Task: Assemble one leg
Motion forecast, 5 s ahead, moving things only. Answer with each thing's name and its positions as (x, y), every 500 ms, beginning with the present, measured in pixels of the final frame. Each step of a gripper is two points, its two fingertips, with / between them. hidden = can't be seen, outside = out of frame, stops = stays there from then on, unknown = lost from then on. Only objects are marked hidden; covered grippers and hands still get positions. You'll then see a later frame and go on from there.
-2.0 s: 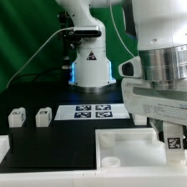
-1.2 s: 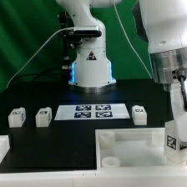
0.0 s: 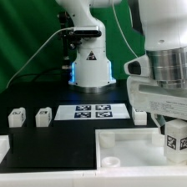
white table leg with markers: (177, 141) (178, 142) (178, 142) (176, 141) (175, 142) (175, 143) (174, 143) (175, 142) (177, 142) stops
gripper: (169, 135)/outside (168, 138)/outside (164, 145)/outside (162, 147)/(177, 135) (164, 144)/(177, 138) (162, 142)/(179, 140) (167, 140)/(185, 142) (176, 141)/(185, 146) (181, 141)/(185, 146) (167, 138)/outside (160, 140)/outside

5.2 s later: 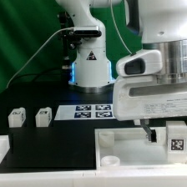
gripper: (157, 141)/outside (164, 140)/outside (168, 140)/(185, 143) (174, 139)/(180, 145) (179, 140)/(180, 146) (172, 133)/outside (164, 136)/outside (160, 139)/outside (171, 139)/outside (178, 138)/(185, 145) (179, 139)/(178, 145)

